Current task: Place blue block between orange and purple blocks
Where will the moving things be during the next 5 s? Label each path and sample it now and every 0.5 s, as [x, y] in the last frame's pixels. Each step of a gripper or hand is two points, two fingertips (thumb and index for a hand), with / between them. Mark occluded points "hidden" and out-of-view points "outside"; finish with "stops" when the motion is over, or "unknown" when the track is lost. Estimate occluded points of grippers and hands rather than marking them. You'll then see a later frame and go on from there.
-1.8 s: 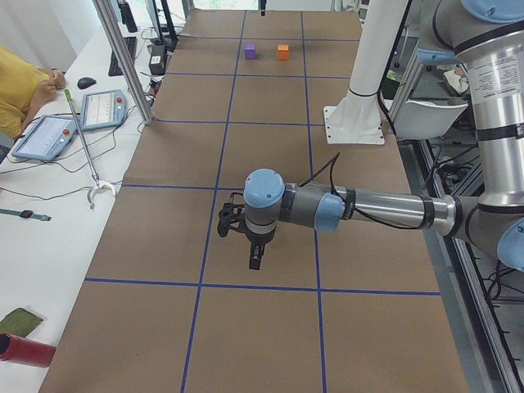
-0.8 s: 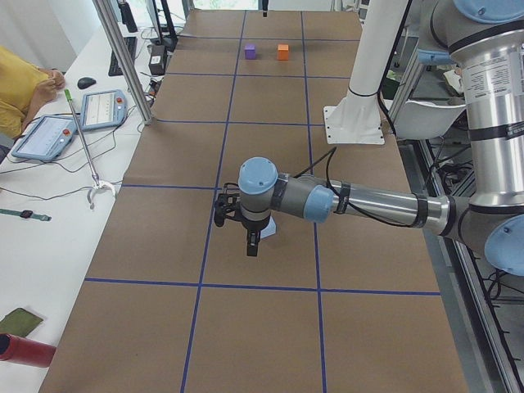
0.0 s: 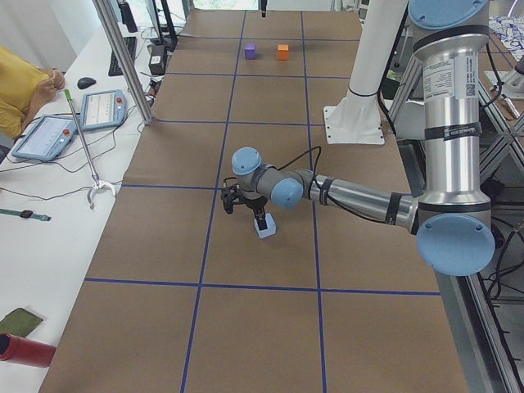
light blue block: [265, 226] [265, 226] [265, 226] [264, 222] [261, 201] [260, 169] [261, 127] [263, 96] [267, 96] stops
human hand on the right: [54, 76]/[61, 74] [54, 76]/[61, 74] [54, 76]/[61, 74] [54, 76]/[61, 74] [54, 76]/[61, 74] [54, 76]/[61, 74] [54, 76]/[61, 74] [54, 75]/[61, 74] [54, 72]/[62, 74] [62, 72]/[72, 75] [84, 76]/[96, 78]
robot's left gripper: [263, 228]/[259, 207] [263, 231]/[258, 211] [266, 234]/[260, 215] [267, 238]/[262, 220] [269, 221]/[265, 210] [261, 166]/[258, 155] [261, 126]/[260, 117] [265, 103]/[265, 95] [271, 103]/[272, 97] [270, 102]/[272, 92] [268, 91]/[270, 79]
robot's right gripper: [263, 19]/[264, 13] [264, 19]/[265, 14] [265, 19]/[266, 15] [265, 20]/[266, 15] [265, 20]/[266, 16] [264, 20]/[265, 16] [263, 21]/[263, 17] [264, 24]/[262, 21] [265, 27]/[263, 24] [263, 28]/[261, 25] [251, 36]/[250, 33]

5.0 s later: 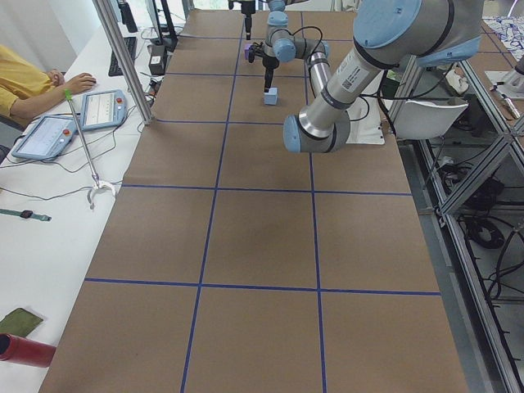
light blue block: [270, 96] [270, 96] [270, 96] [270, 96] [270, 96] [270, 96] [268, 75] [266, 53] [265, 42] [265, 45] [265, 48]
human hand on the left: [57, 76]/[62, 81] [57, 76]/[62, 81] [57, 77]/[62, 82] [57, 77]/[62, 82] [57, 76]/[63, 81] [57, 76]/[63, 81] [78, 65]/[86, 67] [100, 54]/[110, 52] [114, 47]/[125, 43] [117, 47]/[128, 43] [119, 47]/[131, 43]
robot's left gripper: [268, 91]/[269, 80] [243, 127]/[246, 113] [231, 151]/[236, 136] [231, 154]/[236, 138] [232, 154]/[237, 139] [232, 154]/[237, 139] [232, 154]/[237, 138] [233, 150]/[237, 134] [235, 145]/[238, 128] stops
robot's right gripper: [249, 38]/[249, 35] [248, 72]/[251, 66] [259, 92]/[263, 85] [262, 96]/[265, 88] [267, 101]/[270, 92] [271, 103]/[273, 96] [260, 86]/[262, 82] [257, 60]/[260, 55] [269, 49]/[271, 45] [268, 53]/[271, 49] [267, 55]/[269, 50]

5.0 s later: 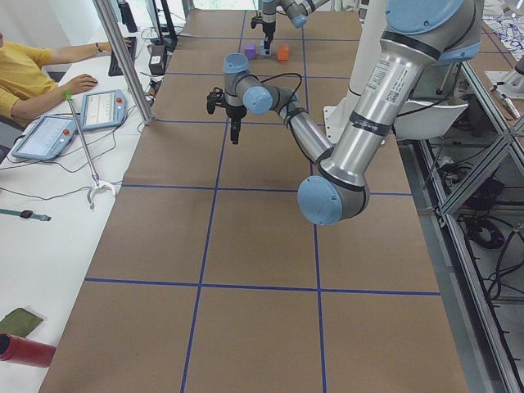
human hand on the right: [84, 77]/[97, 80] [84, 77]/[97, 80] [84, 77]/[97, 80] [84, 77]/[97, 80] [84, 77]/[97, 80] [84, 77]/[97, 80] [84, 77]/[97, 80] [84, 77]/[97, 80] [84, 77]/[97, 81] [81, 75]/[94, 80] [71, 71]/[83, 75]
human hand on the left: [120, 47]/[131, 43] [96, 56]/[106, 55] [71, 64]/[80, 66] [60, 69]/[68, 73] [61, 70]/[70, 74] stops
robot's left gripper: [235, 144]/[238, 128] [235, 144]/[238, 128] [235, 144]/[238, 128] [235, 144]/[238, 128] [236, 144]/[238, 127] [236, 143]/[239, 126] [236, 142]/[239, 126] [236, 141]/[239, 125] [236, 141]/[238, 125] [239, 146]/[243, 130] [228, 182]/[237, 164]
robot's right gripper: [267, 55]/[269, 51] [268, 58]/[270, 53] [266, 59]/[268, 55] [266, 59]/[268, 55] [267, 59]/[269, 55] [267, 59]/[269, 55] [267, 59]/[269, 55] [267, 59]/[269, 52] [266, 51]/[269, 45] [264, 33]/[266, 28] [258, 18]/[258, 13]

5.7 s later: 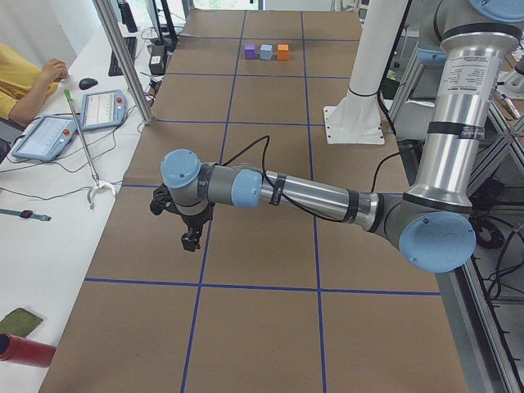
human hand on the right: [56, 64]/[66, 69] [55, 72]/[63, 76] [53, 77]/[61, 81] [54, 77]/[62, 81] [55, 78]/[64, 80] [55, 78]/[63, 80] [55, 78]/[63, 80] [54, 78]/[62, 80] [54, 77]/[63, 79] stops
robot's left gripper: [197, 247]/[210, 221] [210, 263]/[219, 235] [214, 269]/[222, 240] [214, 274]/[222, 245] [226, 286]/[231, 256] [233, 292]/[238, 261] [231, 288]/[235, 258] [227, 283]/[233, 254] stops
robot's right gripper: [251, 5]/outside [251, 6]/[251, 1] [251, 9]/[252, 3] [252, 11]/[253, 5] [254, 12]/[255, 6] [255, 13]/[256, 7] stops

